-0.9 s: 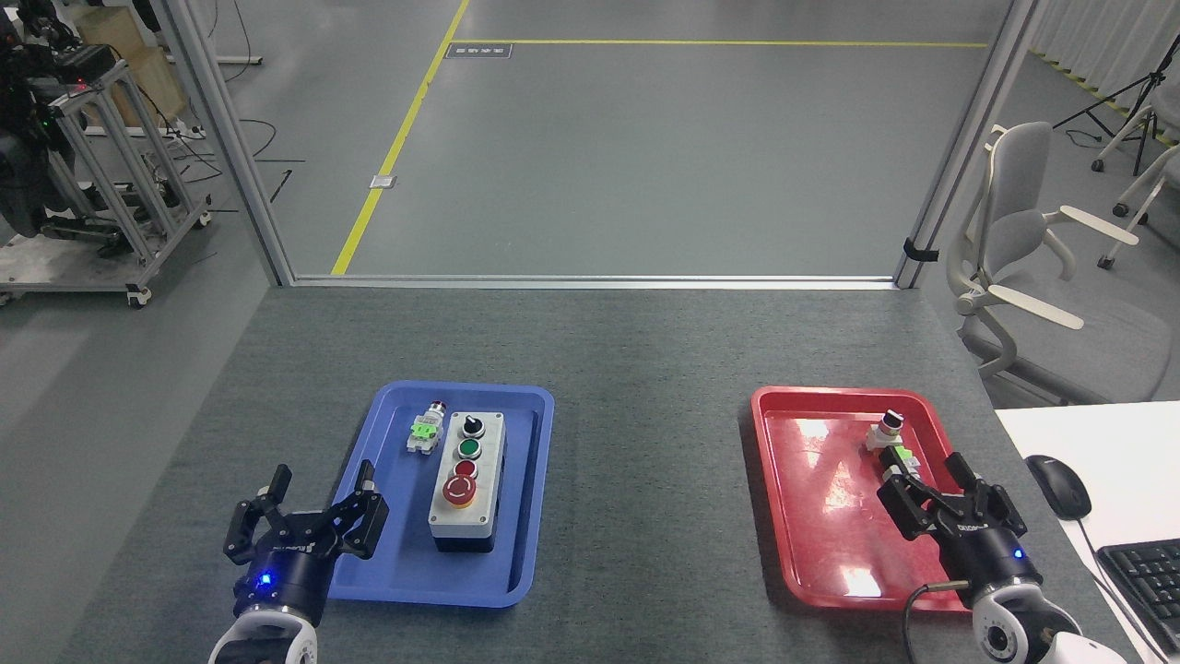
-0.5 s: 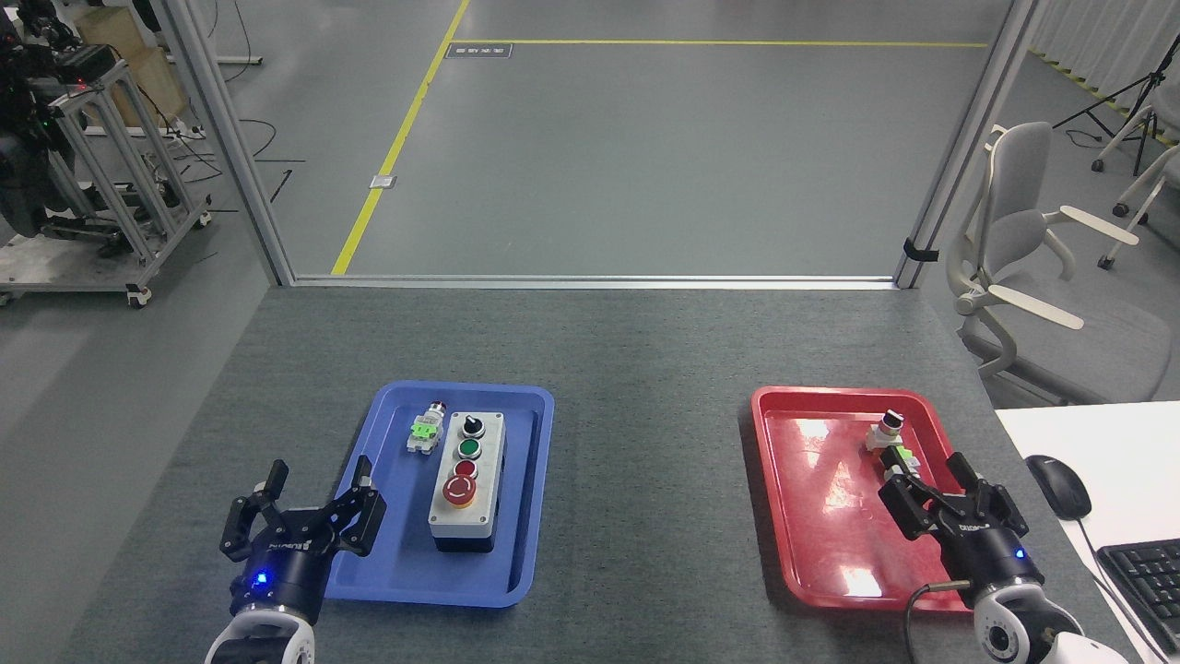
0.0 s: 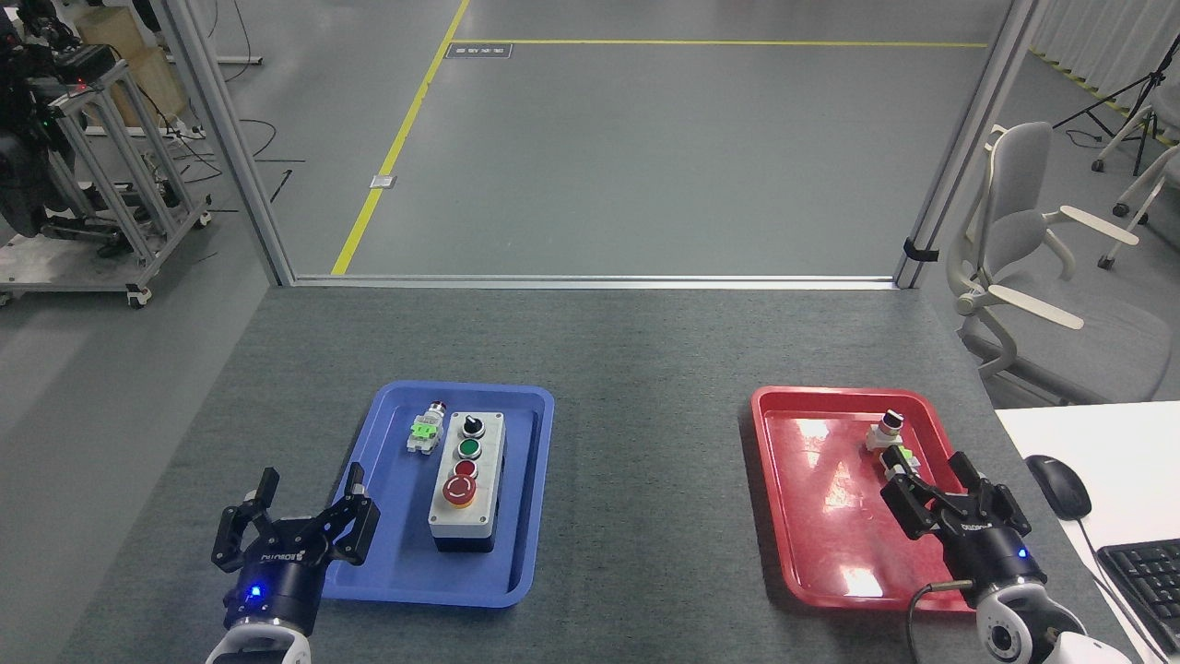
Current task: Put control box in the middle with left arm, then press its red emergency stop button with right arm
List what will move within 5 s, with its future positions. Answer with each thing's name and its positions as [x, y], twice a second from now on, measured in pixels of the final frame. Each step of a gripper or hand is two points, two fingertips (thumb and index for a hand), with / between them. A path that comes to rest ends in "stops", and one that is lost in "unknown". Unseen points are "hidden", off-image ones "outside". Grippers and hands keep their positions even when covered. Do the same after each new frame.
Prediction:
grey control box with buttons: [466, 481] [466, 481] [466, 481] [466, 481] [466, 481] [466, 481] [466, 481] [465, 480] [470, 472] [539, 447] [597, 460]
robot's left gripper: [271, 468]/[349, 462] [273, 459]/[351, 454] [273, 462]/[351, 458] [282, 465]/[360, 459] [374, 478]/[448, 479] [388, 500]/[462, 502] [417, 490]/[488, 496] [418, 501]/[487, 506] [449, 498]/[473, 499] [504, 451]/[506, 451] [592, 480]/[592, 480]

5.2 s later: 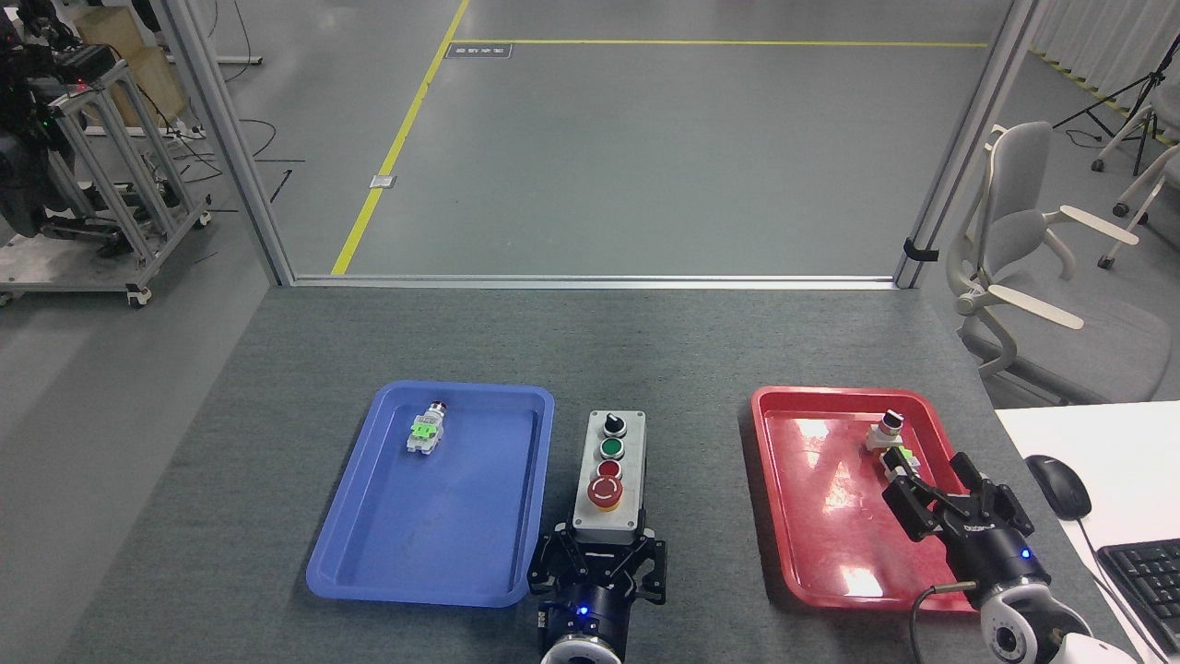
grey control box with buttons: [610, 481] [607, 494] [617, 507] stops
hand on the right: [959, 456]/[891, 459] [961, 452]/[892, 457] [964, 452]/[892, 457] [951, 442]/[888, 449] [852, 421]/[819, 425] [672, 475]/[623, 476] [647, 506]/[601, 513] [652, 505]/[607, 510] [706, 420]/[669, 429] [902, 414]/[848, 412] [975, 441]/[909, 434]
robot's left gripper: [602, 502]/[602, 502] [601, 513]/[601, 513] [575, 533]/[646, 537] [566, 537]/[643, 540] [382, 504]/[467, 493] [249, 449]/[328, 447] [250, 456]/[325, 458] stops
robot's right gripper: [953, 451]/[892, 448] [954, 449]/[893, 447] [956, 448]/[895, 446] [944, 439]/[905, 438] [827, 402]/[827, 402] [614, 485]/[614, 485] [598, 516]/[598, 516] [606, 522]/[606, 522] [692, 405]/[642, 433] [928, 396]/[871, 397] [975, 438]/[915, 430]

